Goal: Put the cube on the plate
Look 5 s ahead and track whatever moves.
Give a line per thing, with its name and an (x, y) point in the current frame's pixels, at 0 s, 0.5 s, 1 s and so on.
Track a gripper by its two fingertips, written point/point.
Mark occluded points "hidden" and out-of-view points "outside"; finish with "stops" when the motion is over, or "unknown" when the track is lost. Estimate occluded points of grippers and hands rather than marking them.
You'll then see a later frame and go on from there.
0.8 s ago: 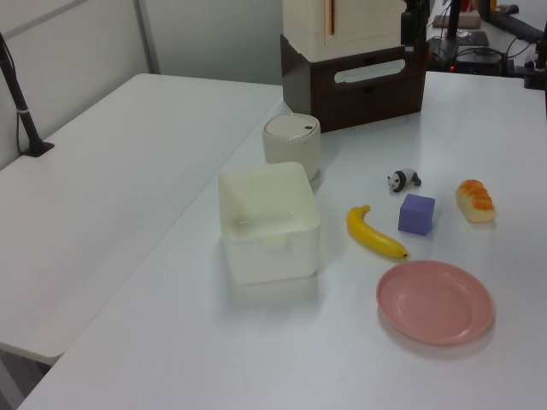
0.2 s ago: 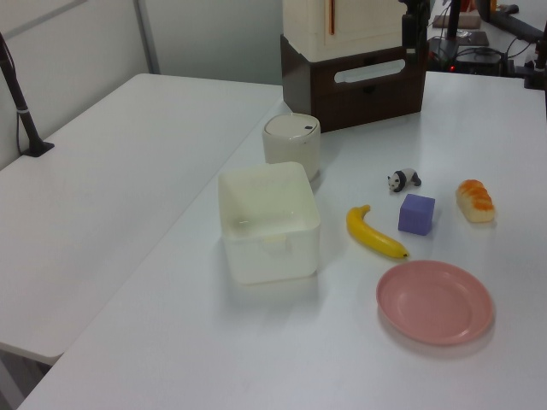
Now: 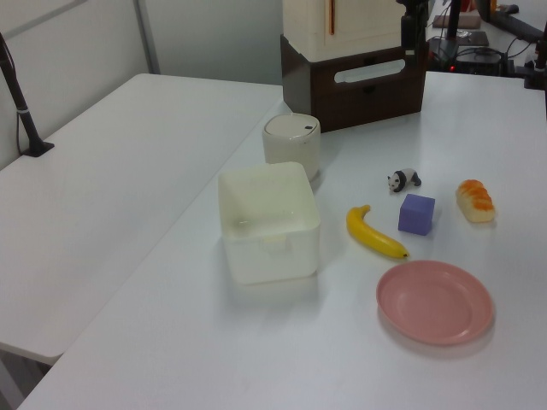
purple cube: (416, 214) (416, 214) (416, 214) (416, 214) (416, 214) (416, 214) (416, 214) (413, 211) (412, 212) (419, 239) (430, 274)
gripper: (420, 47)/(411, 64) (410, 63)/(404, 82) (404, 79)/(399, 97) (406, 101)/(396, 119) (424, 154)/(415, 175) (430, 179)/(423, 202) (425, 193)/(412, 216) (426, 209)/(417, 226) (415, 202)/(408, 217) (422, 234)/(423, 253) (435, 261)/(442, 289)

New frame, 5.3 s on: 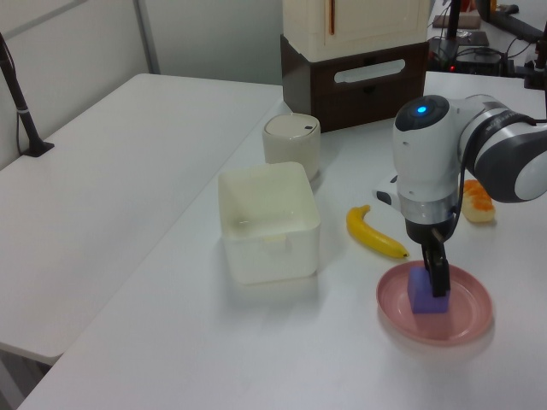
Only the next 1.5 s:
gripper: (428, 256)/(437, 292) (401, 207)/(401, 239) (387, 123)/(375, 146) (410, 69)/(397, 87)

